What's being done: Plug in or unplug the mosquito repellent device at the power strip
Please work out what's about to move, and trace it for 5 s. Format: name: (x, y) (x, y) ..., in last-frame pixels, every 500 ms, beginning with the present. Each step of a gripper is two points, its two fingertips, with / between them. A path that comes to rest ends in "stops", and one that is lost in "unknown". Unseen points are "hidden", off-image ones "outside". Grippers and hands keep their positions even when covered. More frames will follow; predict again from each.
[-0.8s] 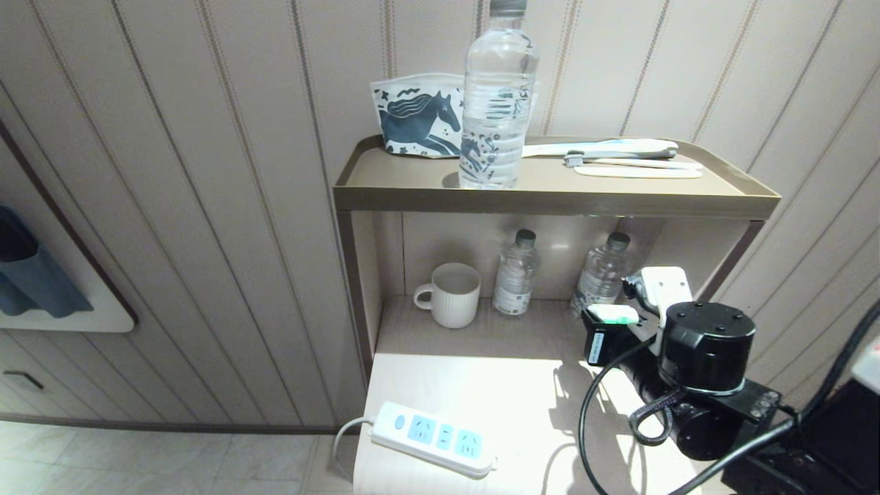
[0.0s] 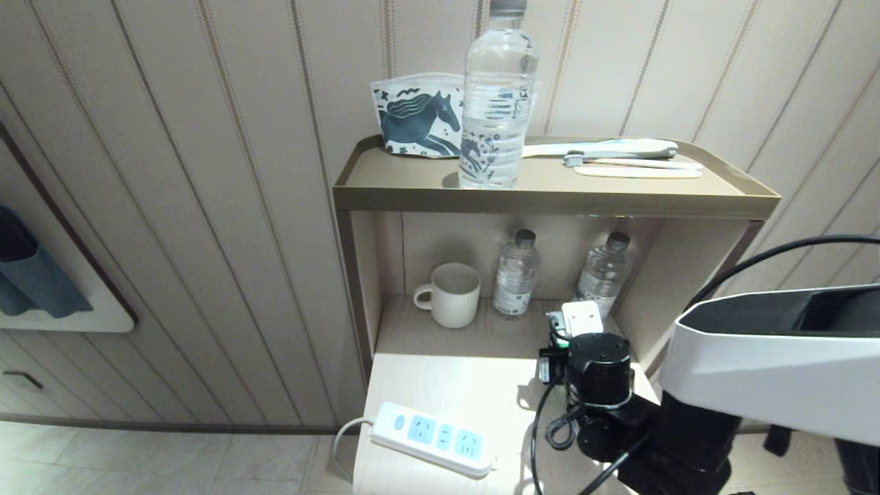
green and white mosquito repellent device: (569, 344) hidden hidden hidden hidden (538, 386) stops
robot's right gripper: (550, 338)/(583, 336) (526, 331)/(558, 331) (538, 353)/(570, 351) (549, 368)/(584, 365) (540, 362)/(596, 358) (546, 330)/(613, 327) (643, 306)/(654, 305) outside outside outside outside

